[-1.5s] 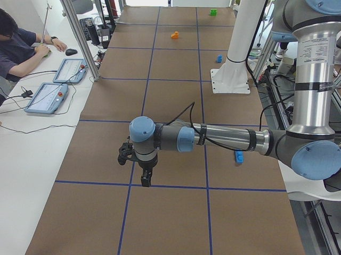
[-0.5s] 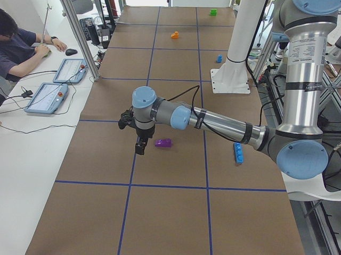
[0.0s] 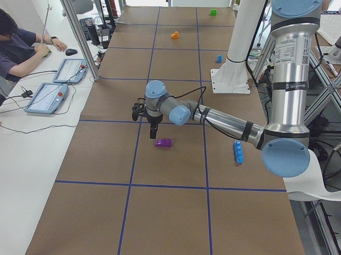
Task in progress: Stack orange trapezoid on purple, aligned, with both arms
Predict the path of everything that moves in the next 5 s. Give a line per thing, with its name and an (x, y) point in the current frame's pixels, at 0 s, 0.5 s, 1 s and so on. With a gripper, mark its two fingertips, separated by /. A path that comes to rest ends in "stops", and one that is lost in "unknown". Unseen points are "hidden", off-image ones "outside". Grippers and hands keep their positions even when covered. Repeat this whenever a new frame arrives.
purple trapezoid block: (163, 143) (163, 143) (163, 143) (163, 143) (163, 142) (161, 123) (156, 95) (153, 73) (156, 75) stops
robot's left gripper: (152, 138)/(155, 124) (164, 140)/(165, 127) (168, 146)/(169, 133) (168, 148)/(169, 136) (170, 146)/(171, 140) (169, 132)/(170, 127) (162, 97)/(164, 94) (159, 75)/(160, 73) (161, 78)/(162, 76) (161, 79)/(163, 76) (154, 77)/(159, 70)

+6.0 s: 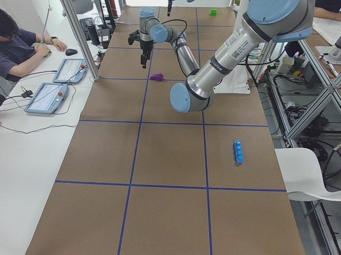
robot's left gripper: (144, 69)/(149, 61) (143, 73)/(147, 65) (143, 75)/(147, 66) (143, 76)/(148, 68) (143, 77)/(148, 69) (143, 77)/(148, 69) (140, 83)/(145, 75) (134, 99)/(141, 90) (130, 115)/(137, 105) (130, 120)/(137, 110) (130, 120)/(138, 110)
robot's right gripper: (170, 18)/(170, 14) (173, 27)/(174, 23) (175, 35)/(176, 31) (176, 39)/(177, 34) (176, 40)/(177, 36) (176, 39)/(177, 37) (166, 40)/(167, 39) (155, 47)/(156, 45) (155, 62)/(157, 60) (154, 71)/(156, 69) (157, 74)/(159, 71)

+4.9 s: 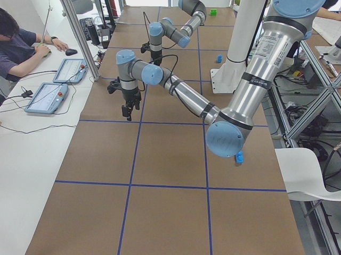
robot's left gripper: (130, 120)/(138, 110) (130, 120)/(138, 110) (130, 120)/(138, 110) (130, 121)/(138, 110) (130, 121)/(138, 111) (130, 121)/(138, 111) (130, 122)/(138, 112) (130, 122)/(138, 111) (127, 124)/(136, 113) (125, 139)/(135, 127) (129, 149)/(138, 134)
robot's right gripper: (156, 73)/(158, 71) (158, 75)/(160, 72) (159, 76)/(161, 73) (160, 76)/(162, 74) (161, 77)/(162, 74) (160, 78)/(162, 75) (160, 79)/(162, 77) (156, 77)/(160, 72) (151, 57)/(156, 51) (152, 30)/(155, 25) (161, 13)/(161, 9)

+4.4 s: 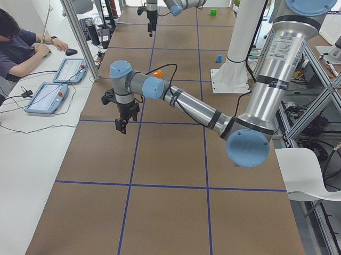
robot's left gripper: (125, 134)/(135, 122) (127, 147)/(137, 133) (138, 164)/(145, 147) (147, 184)/(152, 165) (153, 192)/(158, 172) (153, 191)/(157, 172) (152, 191)/(157, 171) stops
robot's right gripper: (152, 36)/(155, 31) (158, 17)/(159, 13) (165, 10)/(165, 6) (168, 4)/(169, 1) (169, 3)/outside (171, 4)/(173, 0) stops

